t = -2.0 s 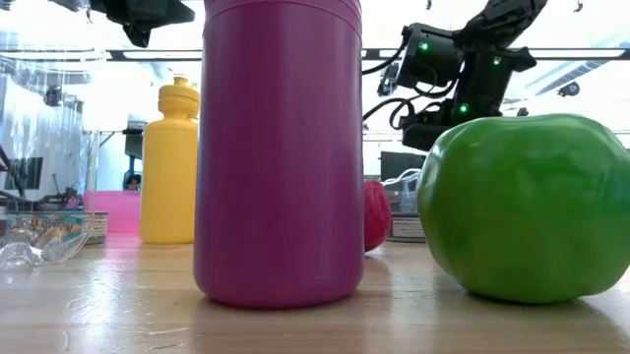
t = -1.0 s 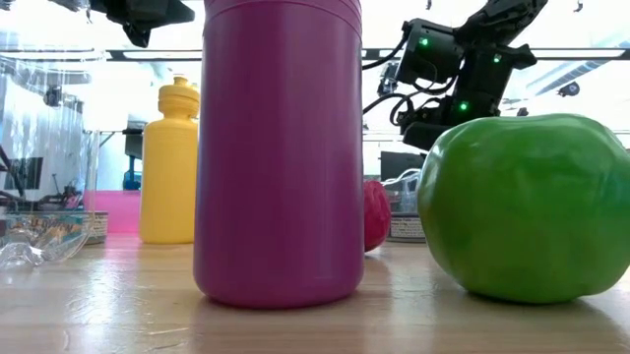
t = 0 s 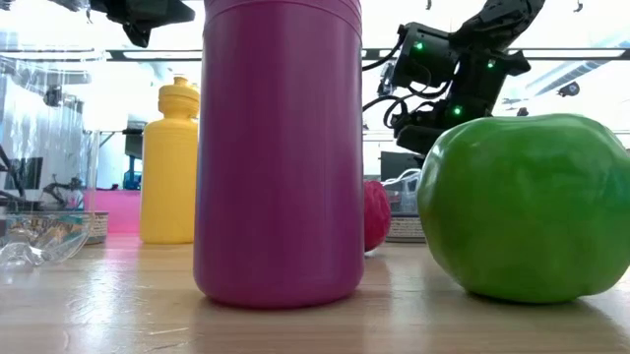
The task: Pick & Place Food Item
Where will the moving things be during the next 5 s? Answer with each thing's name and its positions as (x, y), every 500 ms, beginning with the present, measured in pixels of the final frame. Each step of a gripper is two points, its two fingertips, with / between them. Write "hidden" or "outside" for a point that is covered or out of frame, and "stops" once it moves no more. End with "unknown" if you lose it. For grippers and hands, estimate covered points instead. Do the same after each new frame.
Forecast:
robot's right gripper: (424, 215)/(426, 215) (426, 217)/(427, 217) (427, 218)/(429, 218) (426, 216)/(428, 216) (411, 204)/(413, 204) (416, 209)/(419, 210) (419, 212)/(422, 213) (418, 211)/(421, 212) (417, 211)/(420, 212) (402, 202)/(405, 203) (428, 197)/(431, 198)

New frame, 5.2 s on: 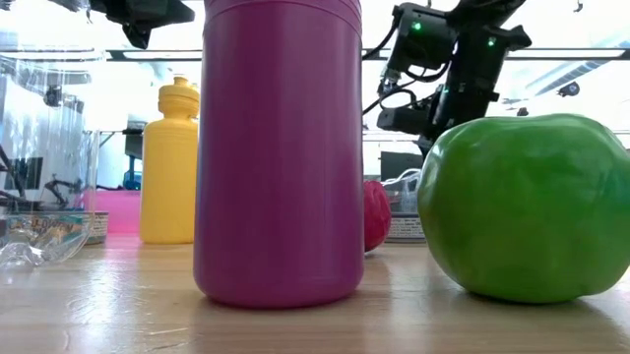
small metal food can: (414, 227) (414, 227) (414, 227) (414, 227) (414, 226) (406, 206) (403, 206) stops
robot's right gripper: (429, 197)/(432, 198) (429, 201)/(432, 202) (426, 211)/(429, 211) (428, 217)/(431, 218) (431, 220)/(434, 220) (437, 224)/(440, 224) (435, 223)/(438, 223) (434, 213)/(436, 213) (440, 193)/(443, 192) (408, 156)/(410, 156) (409, 151)/(409, 150)

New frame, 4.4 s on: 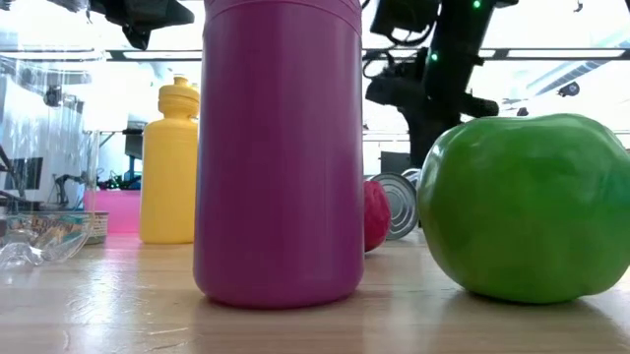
small metal food can: (392, 206) (397, 206) (402, 206) stops
robot's right gripper: (413, 162)/(416, 162) (405, 148)/(405, 147) (401, 145)/(401, 144) (394, 142)/(393, 141) (390, 142)/(388, 139) (389, 148)/(385, 141) (395, 164)/(389, 161) stops

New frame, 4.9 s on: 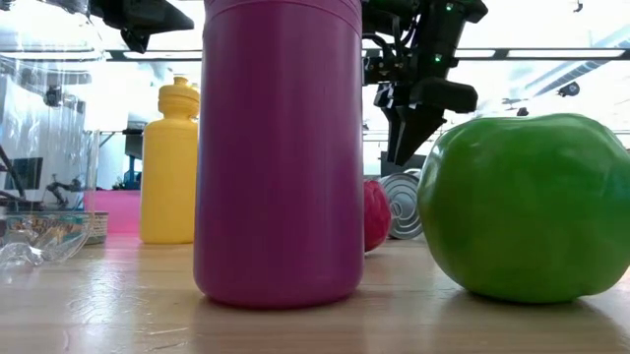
small metal food can: (402, 206) (403, 206) (404, 206) (405, 206) (405, 206) (405, 206) (402, 206) (392, 199) (363, 159) (352, 115) (371, 142)
robot's left gripper: (194, 24)/(194, 24) (194, 24)/(194, 24) (194, 24)/(194, 24) (194, 24)/(194, 24) (194, 24)/(194, 24) (194, 24)/(194, 24) (194, 24)/(194, 24) (194, 24)/(194, 24) (194, 24)/(194, 24) (192, 31)/(192, 31) (183, 56)/(183, 56)
robot's right gripper: (398, 162)/(391, 160) (397, 162)/(389, 159) (406, 165)/(390, 162) (404, 170)/(385, 169) (412, 194)/(389, 188) (406, 196)/(389, 191) (399, 195)/(390, 192) (391, 190)/(385, 187) (351, 139)/(351, 137) (355, 109)/(363, 109) (368, 133)/(377, 133)

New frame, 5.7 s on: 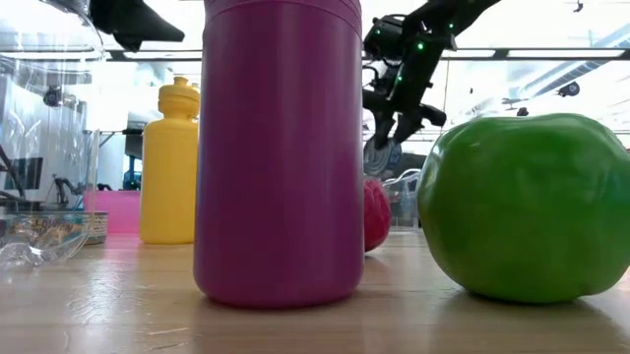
small metal food can: (380, 156) (384, 159) (386, 169) (383, 184) (383, 199) (382, 202) stops
robot's right gripper: (378, 148)/(389, 150) (380, 151)/(391, 152) (379, 163)/(391, 164) (379, 174)/(390, 175) (379, 185)/(390, 185) (377, 186)/(394, 186) (375, 179)/(393, 179) (369, 132)/(386, 134) (362, 87)/(377, 90) (369, 55)/(381, 61) (371, 67)/(380, 73)

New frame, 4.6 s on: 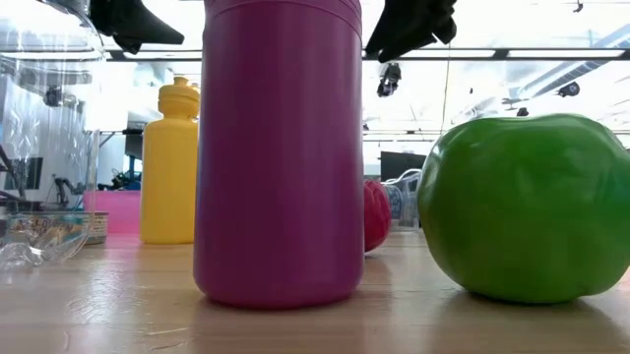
robot's right gripper: (370, 52)/(380, 59) (370, 64)/(380, 71) (373, 66)/(381, 72) (387, 91)/(384, 97) (484, 133)/(451, 146) (501, 161)/(464, 170) (508, 156)/(465, 166) (513, 176)/(476, 182) (510, 179)/(483, 183) (510, 189)/(494, 191) (502, 189)/(499, 190)

